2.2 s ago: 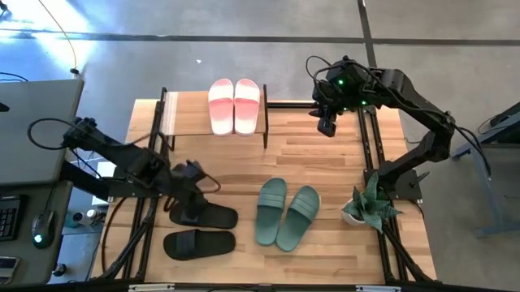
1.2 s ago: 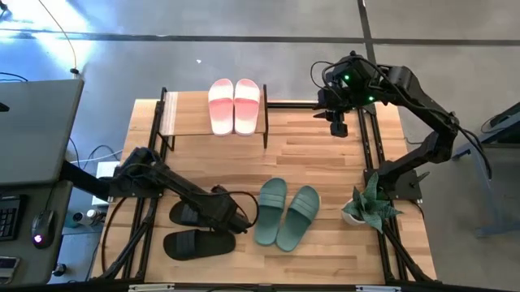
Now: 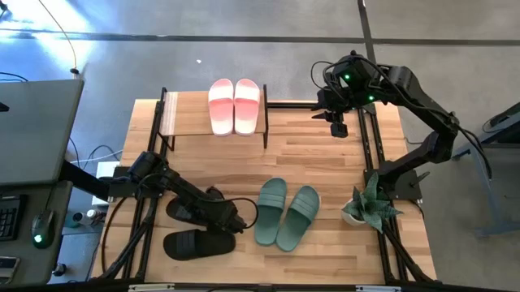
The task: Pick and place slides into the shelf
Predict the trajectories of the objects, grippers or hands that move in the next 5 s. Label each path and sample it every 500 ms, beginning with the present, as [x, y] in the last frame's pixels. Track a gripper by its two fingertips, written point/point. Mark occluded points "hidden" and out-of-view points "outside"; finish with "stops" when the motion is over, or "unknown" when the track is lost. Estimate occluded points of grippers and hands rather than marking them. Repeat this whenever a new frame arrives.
black slide sandal: [200, 213] [213, 211] [234, 204] [241, 187] [228, 168] [220, 165] [211, 163] [207, 160] [206, 158] stops
robot's left gripper: [190, 208]/[192, 210] [203, 205]/[203, 205] [232, 190]/[232, 190] [239, 165]/[239, 165] [209, 147]/[209, 147] [198, 158]/[198, 158] [200, 148]/[200, 148] [199, 147]/[199, 147] [204, 146]/[204, 146] [199, 142]/[199, 143] [200, 142]/[200, 143]
robot's right gripper: [312, 118]/[311, 112] [312, 118]/[311, 112] [312, 118]/[311, 112] [312, 117]/[311, 111] [313, 109]/[313, 103] [313, 100]/[313, 95] stops

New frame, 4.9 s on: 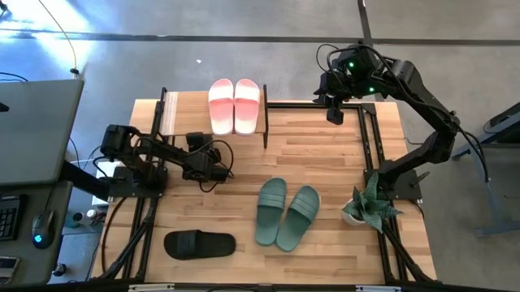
robot's left gripper: [200, 142]/[200, 143] [199, 139]/[200, 144] [201, 140]/[202, 148] [199, 139]/[200, 147] [206, 141]/[207, 150] [206, 144]/[207, 153] [206, 164]/[208, 173] [227, 198]/[230, 203] [214, 210]/[220, 215] [171, 235]/[184, 238] [181, 237]/[192, 242]
robot's right gripper: [313, 101]/[314, 95] [313, 101]/[314, 95] [313, 101]/[314, 95] [313, 102]/[313, 96] [314, 103]/[314, 97] [314, 104]/[315, 98] [315, 104]/[315, 98] [314, 106]/[314, 100] [313, 112]/[312, 107] [314, 107]/[313, 101] [312, 105]/[311, 99]

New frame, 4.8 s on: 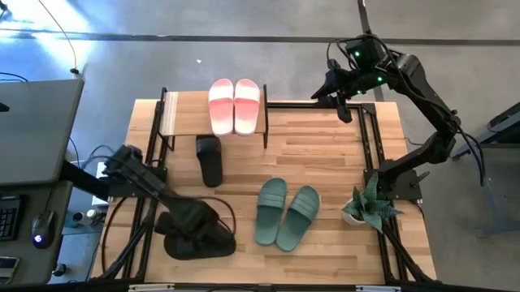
black slide sandal: [199, 244] [199, 244] [199, 244] [198, 245] [197, 245] [197, 246] [195, 248] [197, 248] [207, 248] [233, 247] [247, 237]
robot's left gripper: [178, 238]/[190, 242] [185, 239]/[195, 244] [188, 238]/[197, 242] [181, 236]/[190, 241] [185, 243]/[191, 245] [185, 244]/[191, 246] [181, 248]/[186, 249] [185, 246]/[185, 246] [200, 243]/[200, 243] [235, 243]/[235, 243] [241, 215]/[241, 215]

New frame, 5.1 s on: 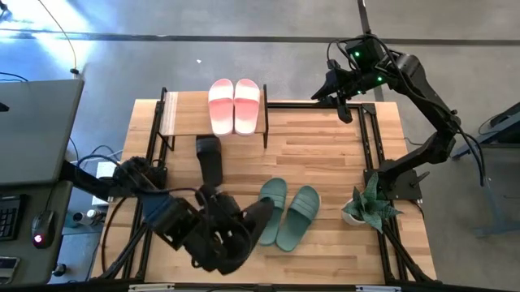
black slide sandal: [246, 234] [218, 211] [193, 193] [178, 186] [179, 179] [182, 168] [184, 168] [187, 166] [188, 164] [189, 161] [189, 158]
robot's left gripper: [241, 212]/[241, 212] [227, 172]/[227, 172] [185, 177]/[185, 177] [170, 172]/[170, 172] [174, 165]/[174, 165] [180, 158]/[180, 158] [181, 159]/[181, 159] [185, 159]/[185, 159] [185, 157]/[185, 157] [188, 154]/[188, 154] [187, 150]/[187, 150]

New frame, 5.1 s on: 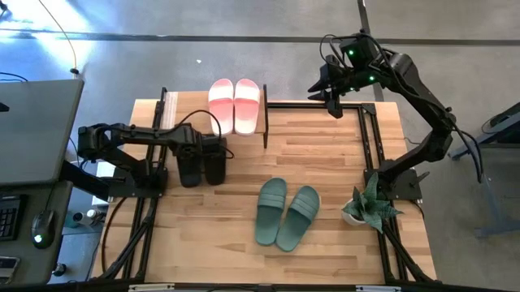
robot's left gripper: [186, 149]/[186, 149] [184, 146]/[185, 153] [181, 149]/[184, 158] [204, 160]/[207, 166] [204, 199]/[205, 200] [201, 216]/[202, 216] [195, 214]/[195, 214] [198, 199]/[199, 199] [199, 186]/[199, 186] [195, 173]/[195, 173] [194, 168]/[194, 168]
robot's right gripper: [308, 98]/[308, 92] [308, 98]/[308, 92] [308, 98]/[308, 92] [310, 101]/[310, 95] [312, 115]/[310, 110] [303, 148]/[303, 147] [310, 138]/[310, 138] stops

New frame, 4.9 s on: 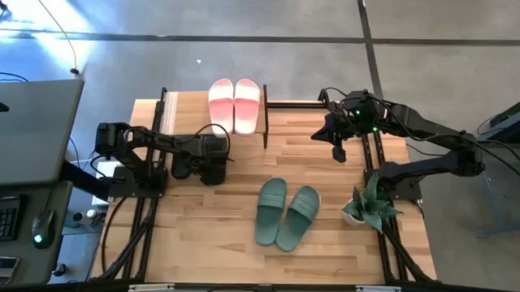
black slide sandal: [185, 150] [186, 147] [186, 144] [186, 140] stops
robot's left gripper: [194, 167]/[194, 167] [187, 180]/[187, 180] [183, 181]/[183, 181] [178, 185]/[178, 185] [176, 183]/[176, 183] [180, 173]/[180, 173] [182, 167]/[182, 167] [189, 173]/[189, 173] [215, 202]/[215, 202] [230, 200]/[230, 200] [223, 187]/[223, 187]

